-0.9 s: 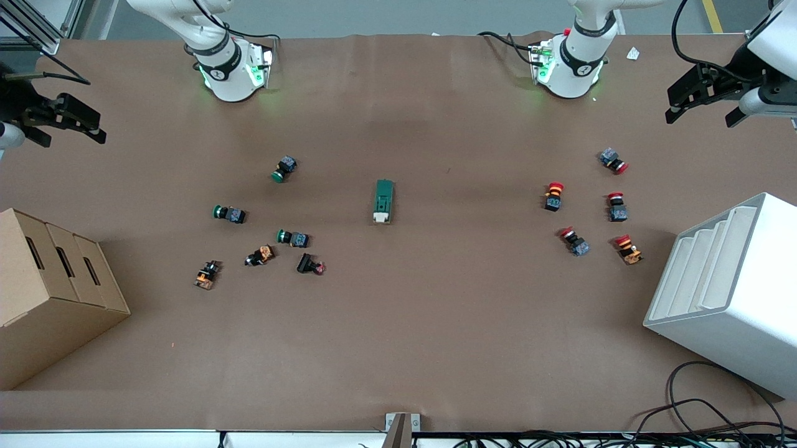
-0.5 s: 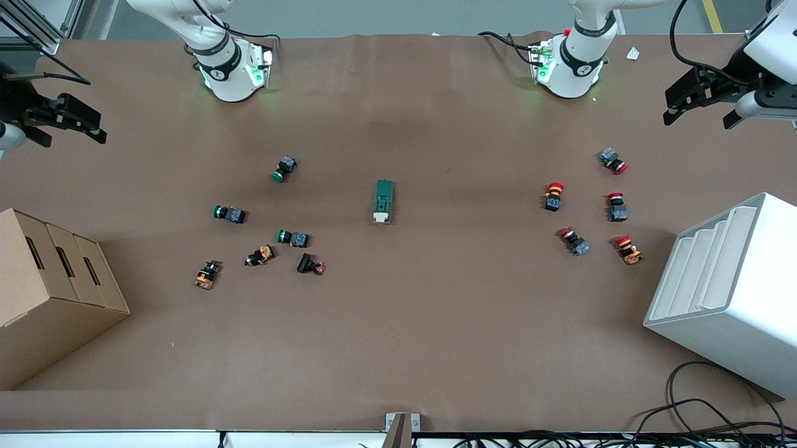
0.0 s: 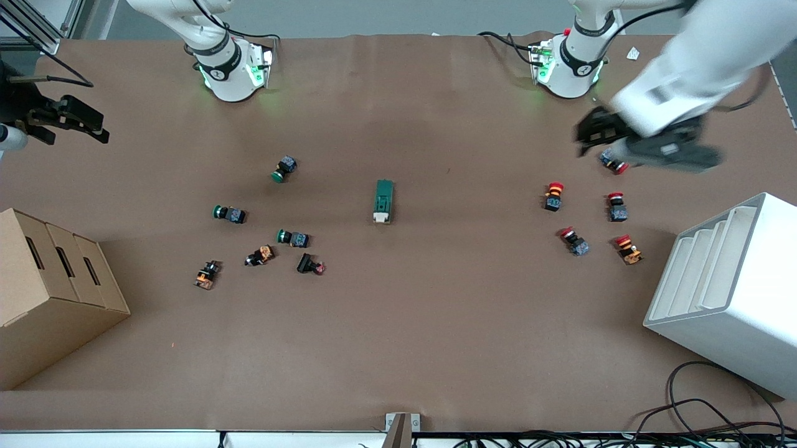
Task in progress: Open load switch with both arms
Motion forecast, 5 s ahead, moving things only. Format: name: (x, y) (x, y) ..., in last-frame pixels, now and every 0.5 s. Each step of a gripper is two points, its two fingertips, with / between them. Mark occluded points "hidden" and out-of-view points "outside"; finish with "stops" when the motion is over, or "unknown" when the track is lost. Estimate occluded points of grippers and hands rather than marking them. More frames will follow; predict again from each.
robot's left gripper: (583, 153)/(634, 162) (445, 183)/(488, 183) (376, 177)/(411, 169) (364, 167)/(396, 160) (363, 171)/(394, 168) (368, 185)/(398, 185) stops
robot's right gripper: (57, 139)/(107, 137) (121, 139)/(165, 150) (247, 164)/(276, 193) (312, 208)/(330, 240) (336, 214)/(350, 247) (368, 203)/(378, 233) (370, 186)/(381, 216) (367, 173)/(379, 202) (366, 160)/(378, 190) (372, 151)/(383, 180) (369, 154)/(380, 183)

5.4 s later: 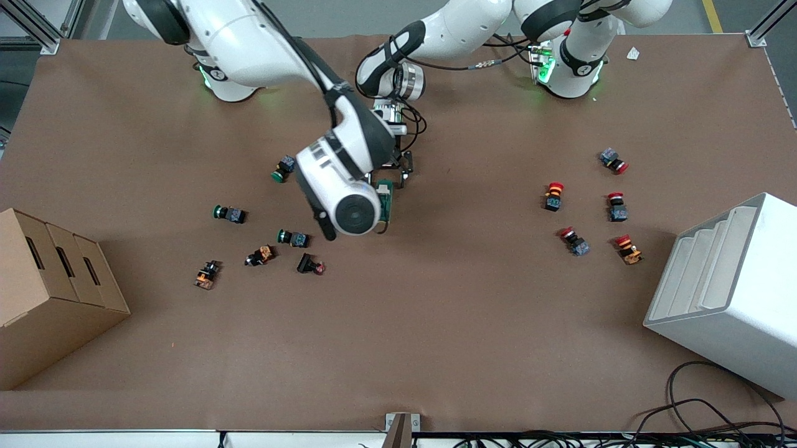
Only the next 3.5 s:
robot's left gripper: (371, 188)/(401, 188) (368, 187)/(398, 187) (356, 183)/(388, 174) (386, 203)/(422, 185) (469, 224)/(513, 204) (566, 230)/(612, 211) (671, 167)/(728, 158) (676, 127)/(729, 125)
robot's right gripper: (349, 174)/(363, 205) (253, 225)/(285, 250) (143, 246)/(185, 258) (63, 228)/(110, 230) (53, 204)/(101, 205) (46, 174)/(96, 175) (32, 146)/(84, 147) (30, 138)/(83, 139)

